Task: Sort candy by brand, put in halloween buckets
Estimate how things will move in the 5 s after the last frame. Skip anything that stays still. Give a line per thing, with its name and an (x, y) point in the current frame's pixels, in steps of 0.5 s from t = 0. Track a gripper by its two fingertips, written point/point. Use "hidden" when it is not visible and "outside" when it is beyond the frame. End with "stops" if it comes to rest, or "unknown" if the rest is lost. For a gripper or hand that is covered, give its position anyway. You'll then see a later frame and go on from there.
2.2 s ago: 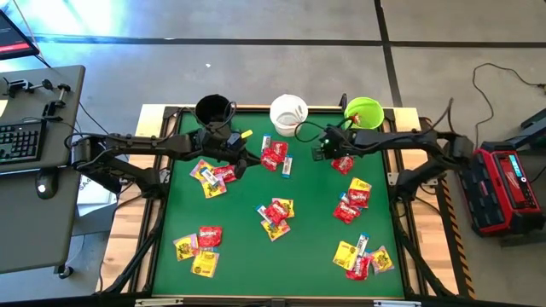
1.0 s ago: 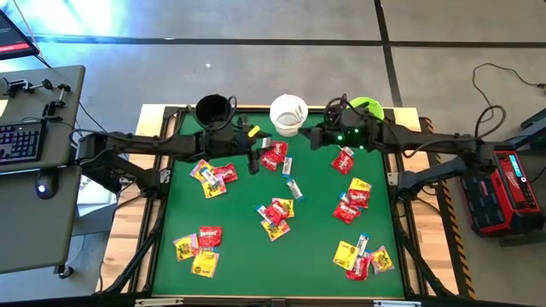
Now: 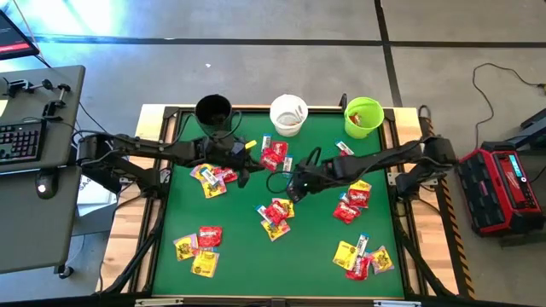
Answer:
robot's left gripper: (265, 168)/(265, 168) (259, 172)/(259, 172) (256, 178)/(256, 178) (255, 178)/(255, 178) (266, 180)/(267, 181) (277, 181)/(279, 183) (277, 182)/(279, 184) (275, 184)/(278, 185) (275, 186)/(278, 187) (275, 187)/(278, 188) (275, 191)/(277, 192)
robot's right gripper: (293, 190)/(301, 185) (290, 180)/(299, 177) (287, 184)/(292, 181) (289, 181)/(290, 180) (304, 198)/(304, 198) (303, 198)/(303, 198) (299, 192)/(299, 192) (298, 185)/(298, 185) (301, 195)/(301, 195) (295, 196)/(295, 196) (294, 196)/(294, 196)

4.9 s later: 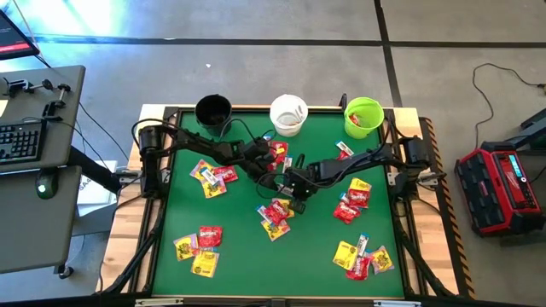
white and blue candy stick: (288, 189) (288, 189) (288, 188) hidden hidden (279, 162) (263, 137) (234, 112) (215, 107) hidden hidden
robot's left gripper: (275, 191)/(277, 192) (276, 190)/(277, 190) (277, 190)/(280, 191) (280, 188)/(281, 189) (280, 183)/(281, 183) (278, 164)/(279, 164) (261, 137)/(262, 137) (232, 113)/(233, 113) (212, 111)/(213, 111) (211, 118)/(213, 118) (211, 114)/(215, 115)
robot's right gripper: (294, 196)/(294, 196) (294, 195)/(294, 195) (293, 194)/(293, 194) (292, 192)/(292, 192) (290, 190)/(291, 188) (289, 185)/(291, 179) (291, 181)/(292, 177) (290, 180)/(291, 178) (290, 179)/(291, 177) (288, 176)/(289, 174) (286, 175)/(287, 173)

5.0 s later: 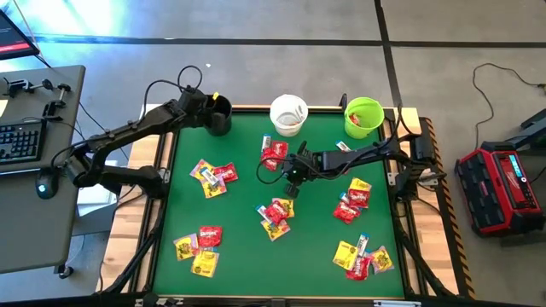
robot's left gripper: (211, 114)/(215, 115) (211, 111)/(215, 113) (215, 103)/(218, 105) (229, 118)/(232, 120) (240, 128)/(242, 131) (242, 138)/(244, 140) (242, 137)/(244, 140) (242, 137)/(244, 140) (242, 137)/(244, 140) (242, 140)/(243, 143) (227, 161)/(228, 165)
robot's right gripper: (286, 175)/(287, 173) (286, 175)/(287, 173) (284, 170)/(285, 168) (282, 167)/(283, 165) (284, 168)/(284, 168) (299, 173)/(299, 173) (307, 168)/(307, 168) (321, 177)/(321, 177) (341, 186)/(341, 186) stops

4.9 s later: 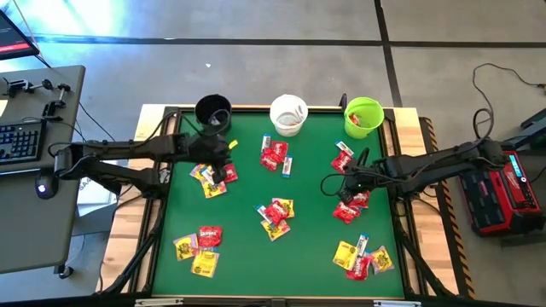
robot's left gripper: (230, 159)/(231, 162) (226, 164)/(229, 170) (225, 165)/(230, 173) (225, 164)/(229, 172) (223, 161)/(228, 169) (223, 159)/(228, 166) (226, 161)/(232, 167) (226, 161)/(232, 167) (227, 163)/(230, 169) stops
robot's right gripper: (344, 188)/(344, 188) (343, 187)/(343, 187) (343, 188)/(344, 187) (337, 185)/(344, 179) (332, 176)/(340, 169) (331, 166)/(338, 159) (326, 169)/(334, 162) stops

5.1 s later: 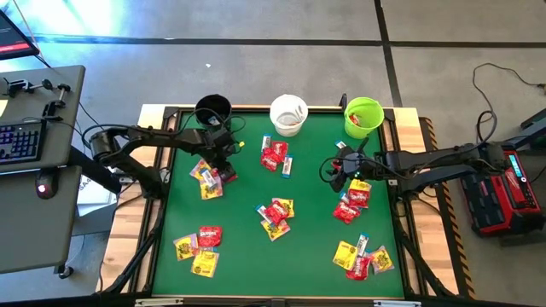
red Skittles packet: (224, 175) (232, 171) (260, 161) (285, 152) (287, 154) (287, 156) (295, 155) (319, 142) hidden (362, 120) (360, 120)
robot's left gripper: (226, 169)/(229, 172) (234, 166)/(234, 167) (268, 154)/(268, 154) (286, 143)/(286, 143) (288, 145)/(288, 145) (288, 144)/(289, 145) (282, 132)/(285, 138) (272, 135)/(276, 142) (268, 127)/(273, 134) (264, 118)/(269, 123) (262, 120)/(268, 125)
robot's right gripper: (326, 170)/(333, 163) (322, 169)/(329, 162) (308, 163)/(312, 158) (296, 157)/(301, 153) (286, 149)/(290, 146) (290, 150)/(290, 150) (296, 148)/(296, 148) (324, 134)/(324, 134) (355, 118)/(355, 118) (365, 109)/(365, 109) (366, 107)/(366, 107)

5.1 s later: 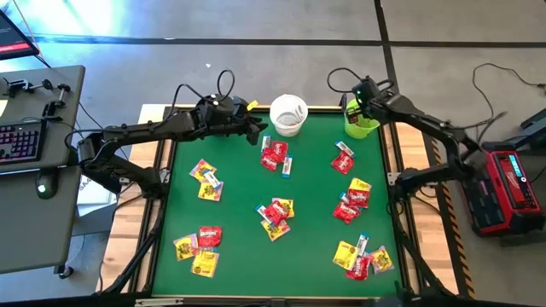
robot's left gripper: (262, 120)/(268, 125) (262, 121)/(267, 126) (263, 127)/(267, 133) (262, 150)/(263, 158) (250, 172)/(251, 180) (264, 156)/(267, 166) (262, 157)/(264, 166) (267, 160)/(267, 161) (266, 158)/(266, 158) (264, 157)/(266, 165) (267, 158)/(268, 162)
robot's right gripper: (367, 107)/(367, 107) (364, 112)/(371, 110) (355, 116)/(358, 115) (323, 169)/(324, 168) (323, 185)/(327, 181) (321, 178)/(326, 173) stops

